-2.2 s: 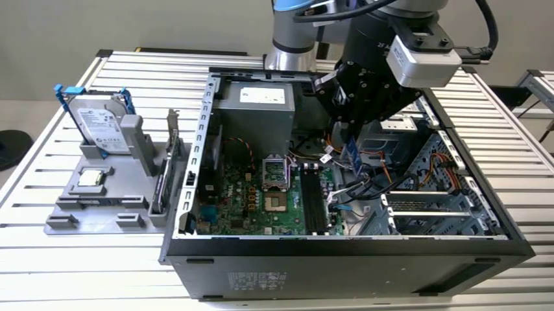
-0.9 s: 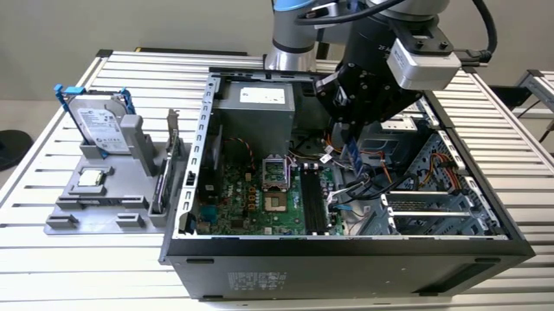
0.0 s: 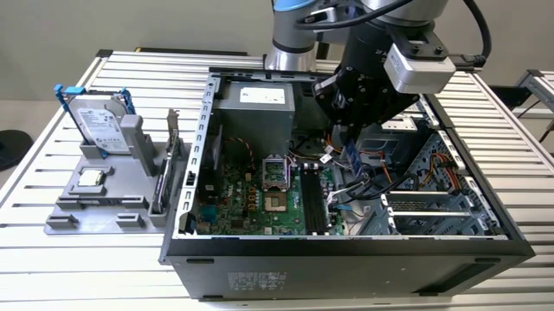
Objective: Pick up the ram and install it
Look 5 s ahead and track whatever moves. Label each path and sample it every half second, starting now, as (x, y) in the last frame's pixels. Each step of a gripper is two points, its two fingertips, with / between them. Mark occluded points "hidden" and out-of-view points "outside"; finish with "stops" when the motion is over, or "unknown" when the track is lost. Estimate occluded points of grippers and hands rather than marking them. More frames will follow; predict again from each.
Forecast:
blue RAM stick: (349, 141) (348, 141) (348, 142) (347, 143) (346, 144) (345, 146) (345, 147) (344, 148) (343, 150) stops
gripper: (347, 141)/(347, 141) (346, 142)/(346, 142) (345, 143)/(345, 143) (344, 144)/(344, 144) (344, 145)/(344, 145) (343, 146)/(343, 146) (343, 147)/(343, 147) (342, 148)/(342, 148) (341, 149)/(341, 149) stops

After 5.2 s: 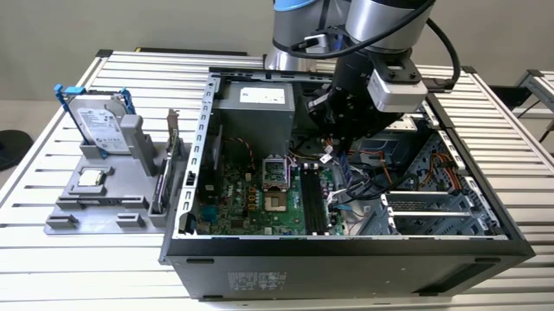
blue RAM stick: (342, 155) (341, 156) (341, 158) (341, 159) (340, 160) (340, 162) (339, 163) (339, 164) (339, 165) stops
gripper: (339, 153)/(339, 153) (339, 154)/(339, 154) (338, 156)/(338, 156) (337, 157)/(337, 157) (337, 159)/(337, 159) (336, 160)/(336, 160) (336, 161)/(336, 161) (335, 163)/(335, 163) (335, 164)/(335, 164) stops

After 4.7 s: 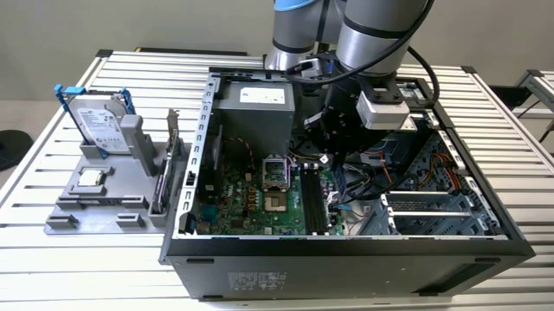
blue RAM stick: (338, 168) (337, 169) (336, 171) (336, 172) (335, 173) (335, 175) (333, 177) (332, 179) (331, 181) (330, 183) (329, 186)
gripper: (334, 167)/(334, 167) (334, 168)/(334, 168) (334, 170)/(334, 170) (333, 171)/(333, 171) (333, 172)/(333, 172) (332, 174)/(332, 174) (331, 176)/(331, 176) (331, 178)/(331, 178) (330, 181)/(330, 181) (329, 184)/(329, 184) (328, 186)/(328, 186)

